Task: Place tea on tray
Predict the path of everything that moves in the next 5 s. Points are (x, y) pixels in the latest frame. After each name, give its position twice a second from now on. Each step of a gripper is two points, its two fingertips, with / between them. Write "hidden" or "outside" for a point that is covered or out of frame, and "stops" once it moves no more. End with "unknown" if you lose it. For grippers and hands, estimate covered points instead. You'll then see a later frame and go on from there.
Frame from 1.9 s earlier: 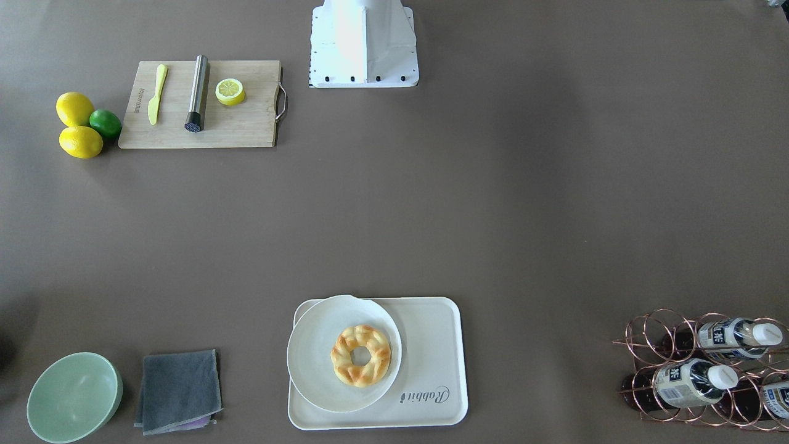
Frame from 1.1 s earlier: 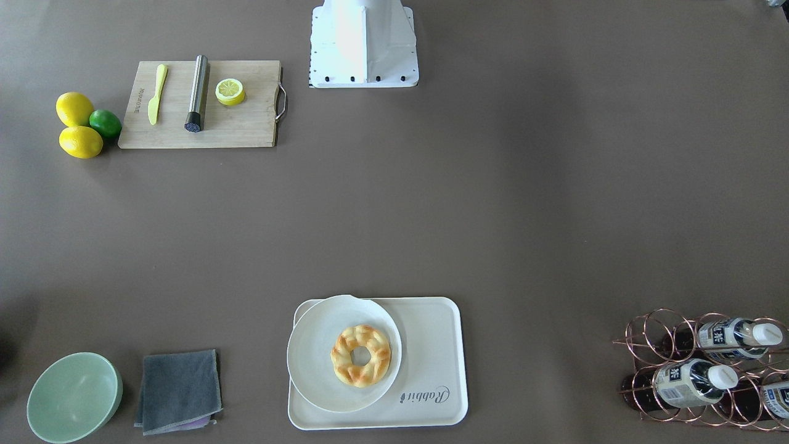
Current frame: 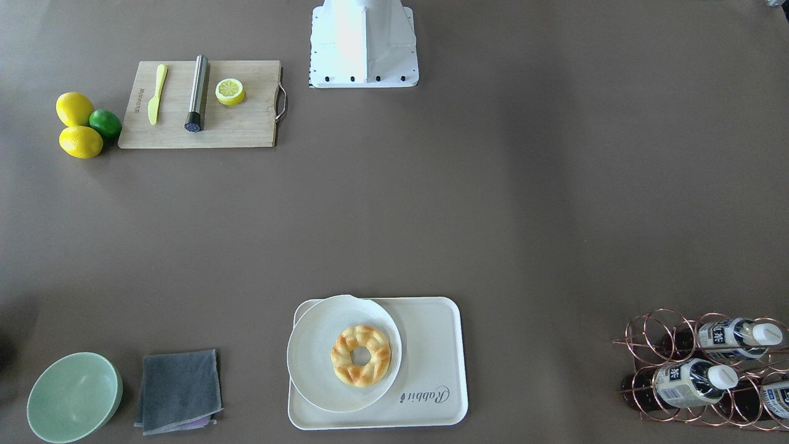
dark tea bottle with white cap: (720, 338) (720, 338) (720, 338) (720, 338) (720, 338) (720, 338) (720, 338) (720, 338) (720, 338) (731, 338) (750, 338)
robot's left gripper: outside outside outside outside outside/(786, 241) outside/(735, 279) outside/(732, 304) (785, 332)/(734, 324) (783, 346)/(738, 339) (780, 352)/(757, 349) outside

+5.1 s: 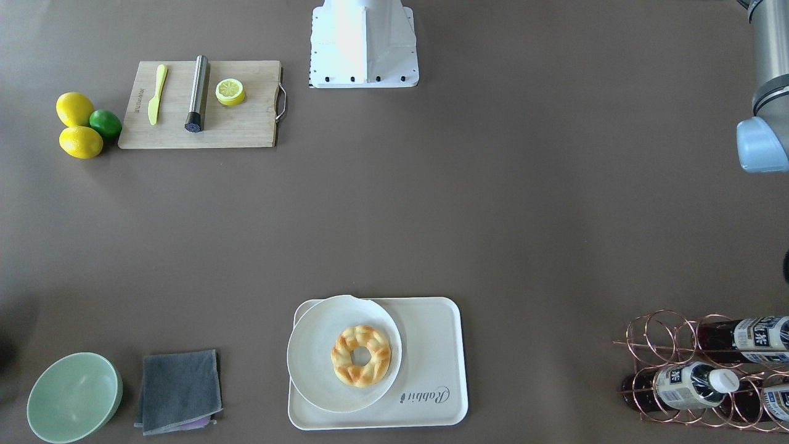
dark tea bottle with white cap: (756, 338) (756, 311) (741, 282) (586, 229) (466, 200) (403, 193) (377, 179) (373, 176) (369, 173) stops
robot's left gripper: outside outside (751, 204)/(725, 200) (553, 188)/(529, 185) (448, 186)/(426, 184) (401, 169)/(382, 168) (390, 162)/(371, 161) (387, 160)/(369, 158) (388, 158)/(367, 157) (403, 146)/(353, 142) (480, 175)/(425, 170)
robot's right gripper: outside outside outside outside outside outside outside outside outside (32, 144)/outside (193, 125)/(142, 145)

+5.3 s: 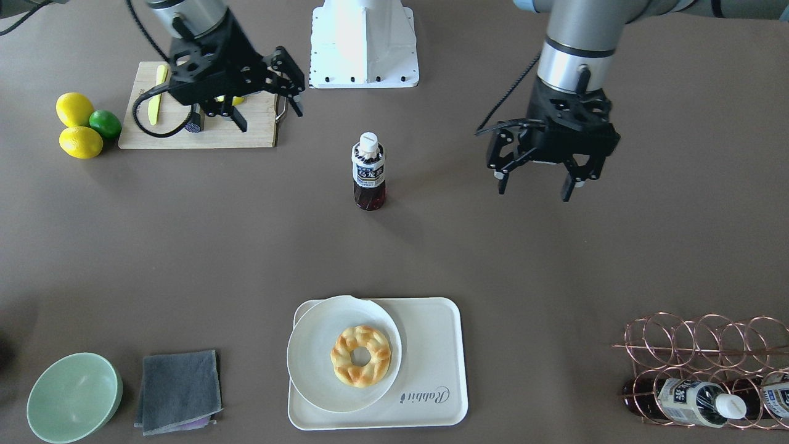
dark tea bottle with white cap: (369, 173) (369, 173) (369, 173) (369, 173) (372, 179) (390, 207) (408, 236) (426, 269) (443, 318) (436, 334) (427, 338)
robot's left gripper: (565, 197)/(508, 189) (711, 202)/(654, 186) outside/(738, 157) outside/(746, 152) outside/(746, 152) outside/(749, 152) outside/(778, 132) outside/(780, 125) stops
robot's right gripper: (302, 110)/(251, 125) (398, 86)/(346, 93) (400, 128)/(351, 131) (391, 142)/(349, 146) (383, 142)/(359, 144) (383, 146)/(364, 148) (412, 185)/(390, 186) (451, 252)/(429, 253) (460, 307)/(438, 307) (452, 318)/(430, 318) (454, 317)/(428, 318)

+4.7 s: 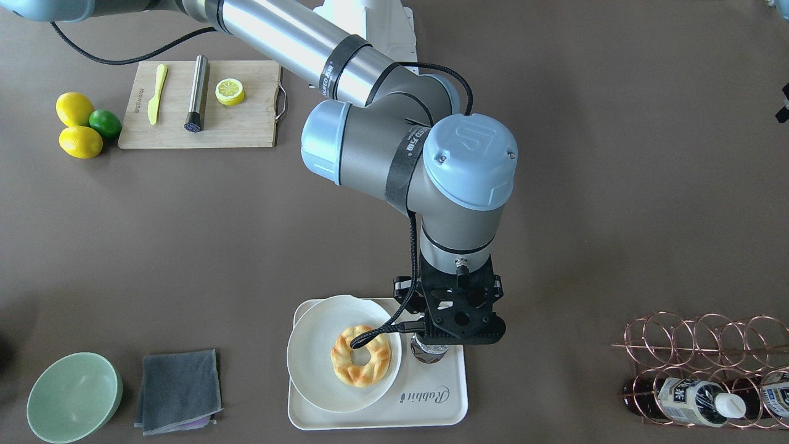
robot's left gripper: outside/(783, 120) outside/(785, 120) outside/(786, 113) outside outside outside/(786, 109) outside/(788, 107) outside outside stops
robot's right gripper: (452, 318)/(430, 319) (465, 314)/(424, 315) (443, 294)/(377, 297) (237, 248)/(171, 258) (39, 221)/outside outside outside outside outside outside outside

